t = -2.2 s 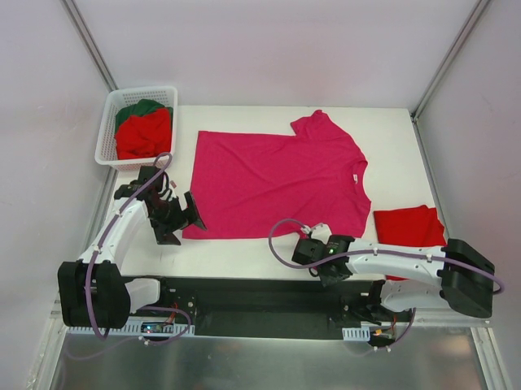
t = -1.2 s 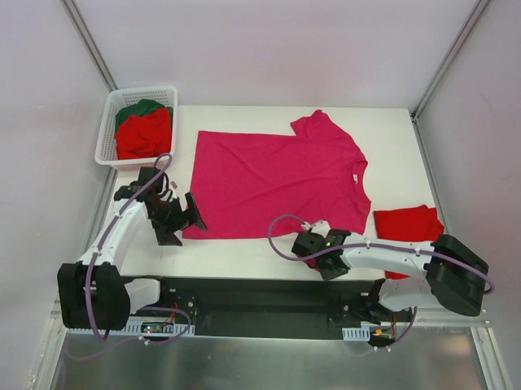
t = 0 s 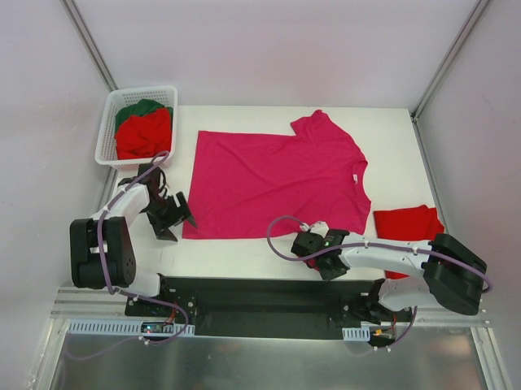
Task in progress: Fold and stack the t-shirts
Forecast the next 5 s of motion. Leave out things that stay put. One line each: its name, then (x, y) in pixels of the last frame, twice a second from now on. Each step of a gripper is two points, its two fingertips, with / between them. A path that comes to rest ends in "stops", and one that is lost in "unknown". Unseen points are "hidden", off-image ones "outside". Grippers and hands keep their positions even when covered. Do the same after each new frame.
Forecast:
pink t-shirt: (283, 186) (283, 186) (283, 186) (283, 186) (283, 186) (283, 186) (283, 187) (283, 189) (283, 193) stops
robot's left gripper: (177, 239)/(196, 227) (183, 240)/(195, 232) (176, 240)/(188, 231) (181, 239)/(188, 234) (185, 238)/(187, 237) (186, 237)/(186, 236) (184, 230)/(185, 230) (185, 231)/(186, 230) (184, 234)/(185, 234) (183, 237)/(184, 237) (178, 216)/(179, 216)
robot's right gripper: (333, 276)/(336, 274) (333, 276)/(336, 274) (333, 276)/(336, 274) (333, 276)/(336, 274) (334, 275)/(334, 275) (334, 275)/(334, 275) (334, 270)/(334, 270) (345, 267)/(345, 267) (348, 269)/(348, 269) (340, 268)/(340, 268) (335, 253)/(335, 253)

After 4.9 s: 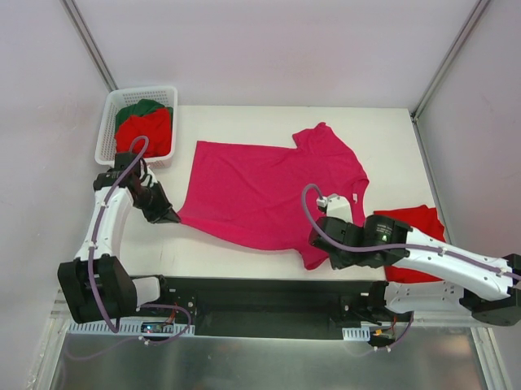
pink t-shirt: (281, 195) (281, 191) (281, 187) (281, 185) stops
robot's left gripper: (179, 220)/(179, 220) (178, 217)/(179, 217) (178, 216)/(179, 215) (180, 215)/(181, 215) (179, 208)/(180, 208) (180, 196)/(181, 196) (182, 194)/(183, 194) (183, 188)/(184, 188) (184, 184)/(184, 184) (185, 181)/(185, 181) (184, 176)/(185, 176)
robot's right gripper: (335, 256)/(335, 256) (344, 243)/(344, 243) (363, 228)/(363, 228) (366, 218)/(366, 218) (369, 213)/(369, 213) (368, 213)/(368, 213) (367, 213)/(367, 213) (366, 209)/(366, 209) (364, 205)/(364, 205) (365, 194)/(365, 194) (368, 192)/(368, 192)

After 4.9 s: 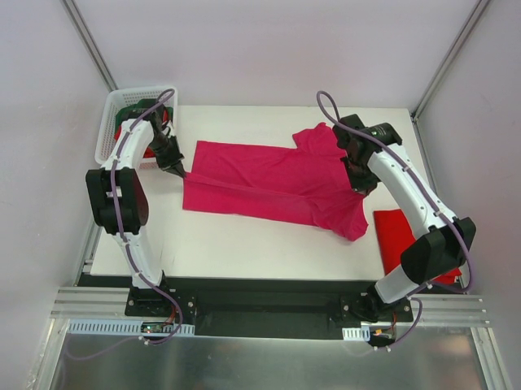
robot's left gripper: (184, 176)/(185, 176) (185, 178)/(186, 178) (188, 175)/(188, 175) (191, 179)/(192, 178) (191, 177)/(192, 177) (186, 177)/(199, 172) (186, 180)/(213, 174) (213, 185)/(237, 178) (217, 187)/(241, 180) (205, 176)/(229, 165) (206, 172)/(229, 161)
robot's right gripper: (367, 192)/(367, 192) (365, 191)/(365, 191) (365, 186)/(365, 186) (365, 187)/(365, 187) (362, 188)/(362, 188) (360, 190)/(361, 189) (343, 189)/(372, 183) (321, 206)/(337, 202) (317, 202)/(327, 199) (317, 206)/(326, 203) (318, 206)/(320, 205)

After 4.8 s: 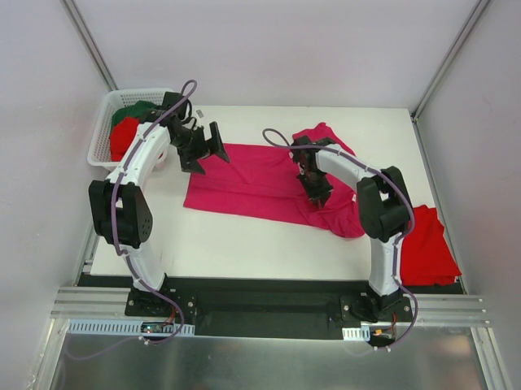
robot's left gripper: (206, 172)/(229, 161) (206, 172)/(229, 161) (207, 172)/(230, 161) (207, 172)/(230, 161) (206, 176)/(230, 165) (207, 177)/(230, 165) (207, 179)/(230, 167) (207, 179)/(230, 168) (207, 179)/(230, 168) (203, 183)/(227, 172) (191, 204)/(217, 196)
robot's right gripper: (318, 207)/(322, 205) (311, 207)/(325, 201) (319, 206)/(319, 206) (316, 191)/(316, 191) (308, 189)/(332, 178) (328, 201)/(351, 192) (340, 195)/(350, 193) (345, 190)/(345, 190) (334, 177)/(359, 172) (342, 213)/(366, 211) (344, 227)/(361, 224)

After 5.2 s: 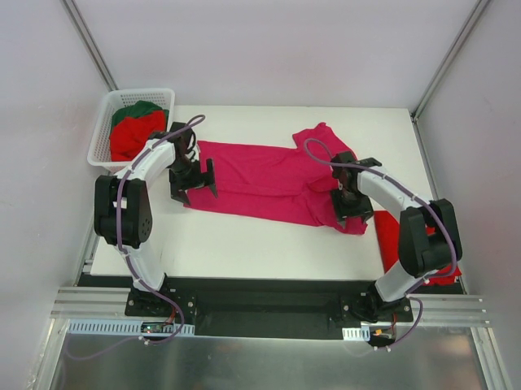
robot's left gripper: (190, 204)/(217, 197) (191, 203)/(217, 197) (191, 204)/(217, 197) (190, 205)/(216, 198) (178, 209)/(205, 203) (185, 201)/(205, 196) (193, 208)/(196, 207) (192, 209)/(193, 209) (186, 211)/(187, 211) (169, 213)/(195, 210) (189, 195)/(215, 190)
robot's right gripper: (345, 226)/(362, 222) (352, 224)/(360, 223) (354, 226)/(355, 226) (361, 224)/(361, 224) (361, 224)/(361, 224) (361, 224)/(361, 224) (361, 224)/(361, 224) (362, 224)/(362, 224) (368, 222)/(368, 222) (364, 224)/(380, 221) (360, 222)/(381, 223)

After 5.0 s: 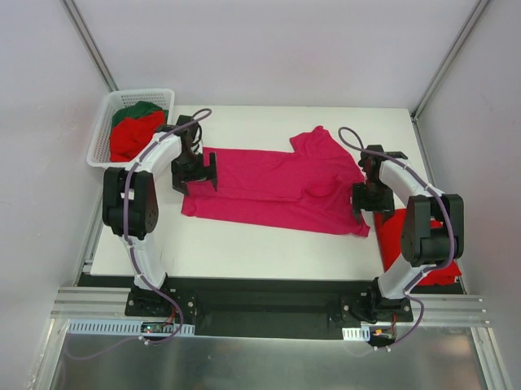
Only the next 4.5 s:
robot's left gripper: (189, 195)/(215, 190) (206, 199)/(230, 192) (205, 208)/(230, 201) (205, 210)/(230, 203) (204, 212)/(229, 205) (206, 212)/(231, 206) (209, 204)/(234, 198) (208, 211)/(233, 205) (202, 211)/(228, 206) (195, 212)/(222, 210)
robot's right gripper: (360, 222)/(381, 223) (348, 190)/(359, 191) (332, 183)/(343, 184) (334, 175)/(334, 175) (328, 169)/(343, 169) (343, 196)/(370, 197) (358, 231)/(369, 231) (358, 225)/(369, 226) (361, 226)/(371, 227) (363, 228)/(366, 228)

